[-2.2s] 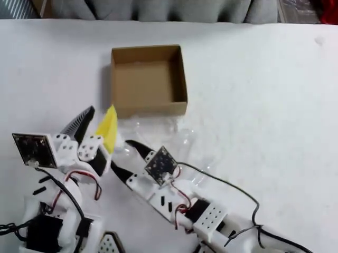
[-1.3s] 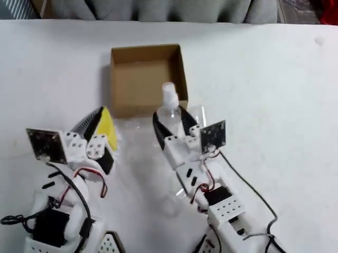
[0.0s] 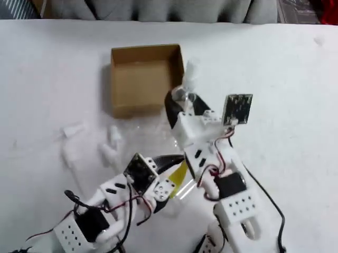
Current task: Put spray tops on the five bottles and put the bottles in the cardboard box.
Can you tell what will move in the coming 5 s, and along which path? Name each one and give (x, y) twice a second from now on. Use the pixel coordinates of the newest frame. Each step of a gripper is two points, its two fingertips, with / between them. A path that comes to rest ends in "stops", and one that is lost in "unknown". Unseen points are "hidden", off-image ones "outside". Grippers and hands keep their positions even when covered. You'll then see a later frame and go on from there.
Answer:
clear bottle with white spray top: (186, 90) (181, 104) (197, 99) (198, 103) (195, 109) (190, 109) (181, 95) (170, 72) (165, 51) (170, 47) (172, 48)
left gripper: (184, 156)/(185, 160) (176, 155)/(178, 159) (176, 148)/(178, 150) (175, 145)/(177, 147) (173, 143)/(176, 145) (145, 136)/(147, 138) (88, 126)/(91, 126) stops
right gripper: (170, 91)/(191, 93) (164, 109)/(187, 106) (179, 102)/(203, 101) (180, 103)/(205, 103) (178, 105)/(204, 107) (176, 102)/(204, 105) (172, 87)/(201, 89) (162, 64)/(186, 64) (156, 45)/(179, 43) (160, 41)/(183, 39) (160, 44)/(183, 41)

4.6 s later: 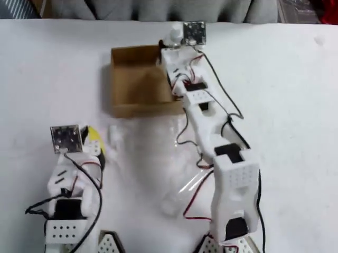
clear bottle with white spray top: (170, 47) (172, 49) (173, 47) (173, 46) (173, 45) (173, 45) (173, 45) (175, 46) (176, 47) (176, 49) (176, 53)
right gripper: (161, 41)/(183, 40) (160, 44)/(183, 41) (160, 43)/(183, 41) (161, 42)/(183, 40) (162, 42)/(184, 40) (162, 41)/(184, 40) (162, 41)/(184, 40) (163, 49)/(186, 45) (165, 54)/(187, 49) (164, 57)/(191, 49) (164, 63)/(198, 52)

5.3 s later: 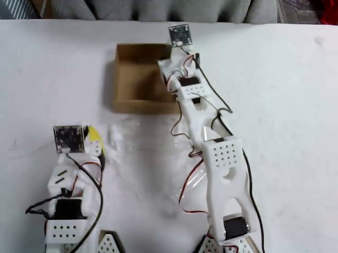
clear bottle with white spray top: (176, 53) (176, 53) (176, 53) (176, 53) (175, 53) (175, 53) (175, 53) (174, 53) (174, 53) (175, 56) (181, 61)
cardboard box: (152, 79) (152, 79) (152, 79) (152, 79) (152, 79) (152, 79) (152, 79) (152, 79) (151, 79) (153, 82) (158, 87)
clear plastic bottle: (196, 132) (196, 132) (196, 132) (196, 132) (196, 132) (196, 132) (196, 132) (196, 132) (196, 132) (197, 134) (201, 138)
right gripper: (163, 65)/(198, 54) (164, 66)/(198, 54) (164, 66)/(198, 54) (164, 67)/(199, 55) (165, 71)/(198, 60) (165, 76)/(198, 65) (168, 80)/(200, 71) (176, 86)/(207, 78) (176, 89)/(205, 81) (180, 93)/(209, 85) (188, 98)/(215, 91)

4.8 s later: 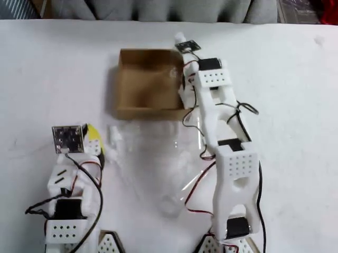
clear bottle with white spray top: (178, 59) (184, 63) (186, 69) stops
cardboard box: (155, 85) (163, 91) (166, 94) stops
clear plastic bottle: (188, 190) (195, 196) (208, 211) (210, 212) (211, 212) (213, 212) (214, 213) (214, 215) (215, 216) (202, 220) (198, 221)
clear plastic bottle: (199, 136) (204, 140) (208, 143) stops
clear plastic bottle: (151, 129) (151, 135) (151, 139) stops
clear plastic bottle: (160, 146) (160, 153) (160, 156) stops
right gripper: (185, 96)/(213, 89) (193, 100)/(219, 94) (198, 104)/(224, 99) (209, 103)/(236, 99) (215, 125)/(243, 121) (224, 167)/(250, 163) (231, 181)/(255, 179) (238, 187)/(262, 186) (234, 189)/(255, 182) (224, 187)/(242, 176) (218, 199)/(226, 177)

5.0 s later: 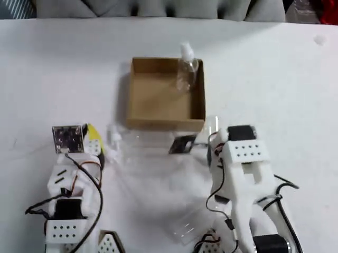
clear plastic bottle: (198, 221) (198, 221) (210, 218) hidden hidden (234, 191) hidden hidden (245, 165) stops
right gripper: (218, 199)/(226, 177) (209, 219)/(208, 192) (206, 226)/(205, 203) (210, 216)/(208, 194) (222, 203)/(220, 182) (259, 193)/(258, 173) (273, 180)/(275, 163) (272, 168)/(280, 162) (270, 157)/(286, 161) (266, 151)/(285, 164) (260, 149)/(279, 164)

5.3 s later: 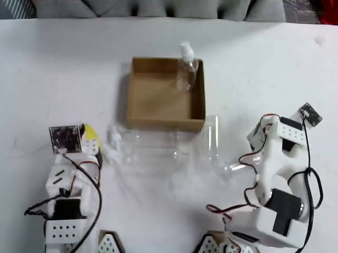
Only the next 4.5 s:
right gripper: (257, 148)/(276, 163) (265, 150)/(284, 157) (272, 152)/(292, 151) (276, 155)/(295, 148) (275, 159)/(293, 151) (275, 161)/(295, 158) (274, 157)/(294, 153) (274, 153)/(293, 149) (274, 151)/(294, 146) (259, 146)/(282, 144)

